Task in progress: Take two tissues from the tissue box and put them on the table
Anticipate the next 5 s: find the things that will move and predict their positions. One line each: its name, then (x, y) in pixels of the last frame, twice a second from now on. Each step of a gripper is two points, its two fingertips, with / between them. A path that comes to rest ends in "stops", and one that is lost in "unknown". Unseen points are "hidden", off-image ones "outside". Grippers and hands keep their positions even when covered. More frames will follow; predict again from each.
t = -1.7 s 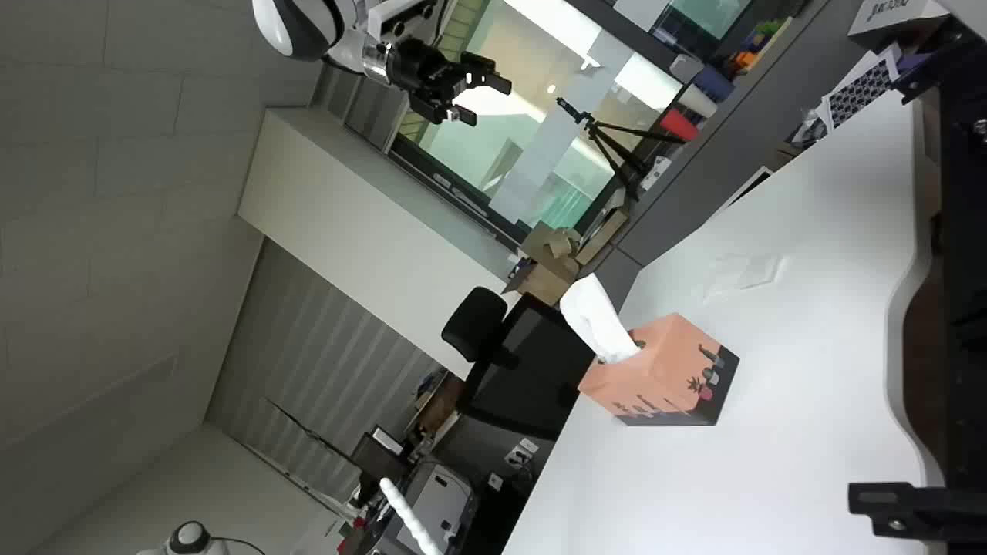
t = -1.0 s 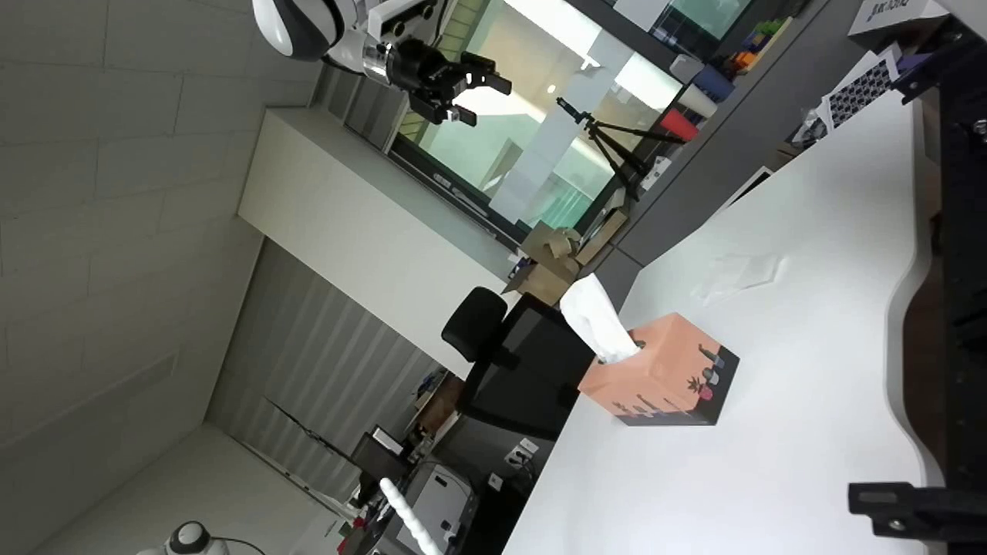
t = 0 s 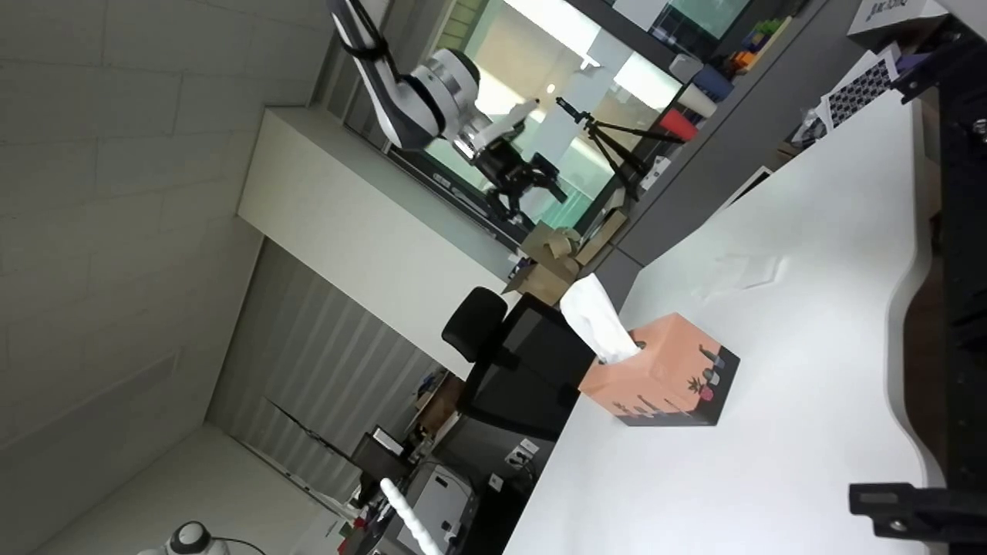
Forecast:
white tissue: (598, 319) (599, 319) (600, 319) (601, 319) (603, 318) (604, 295) (606, 263) (611, 235) (663, 241) (715, 247) (747, 251)
black robot gripper: (531, 225)/(564, 199) (561, 251)/(588, 230) (591, 276)/(611, 262) (600, 282)/(613, 272) (595, 274)/(600, 269) (590, 250)/(593, 247) (584, 221)/(587, 218) (580, 195)/(583, 191) (604, 199)/(610, 186) (627, 203)/(638, 180) (627, 230)/(643, 200)

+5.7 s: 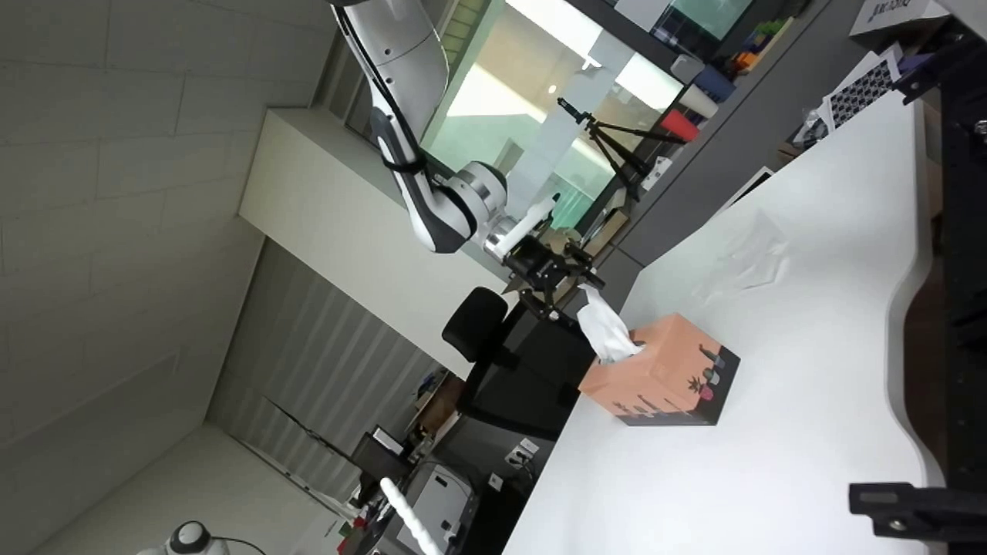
white tissue: (606, 328) (606, 328) (607, 327) (606, 311) (626, 251) (647, 196) (689, 205) (731, 214) (727, 214) (722, 218) (730, 234)
black robot gripper: (572, 321)/(603, 285) (592, 320)/(618, 293) (610, 294)/(617, 285) (614, 266)/(617, 261) (611, 204)/(614, 199) (611, 148)/(613, 143) (646, 168)/(648, 164) (681, 188)/(682, 185) (659, 206)/(666, 189) (627, 221)/(641, 189) (586, 223)/(606, 183)

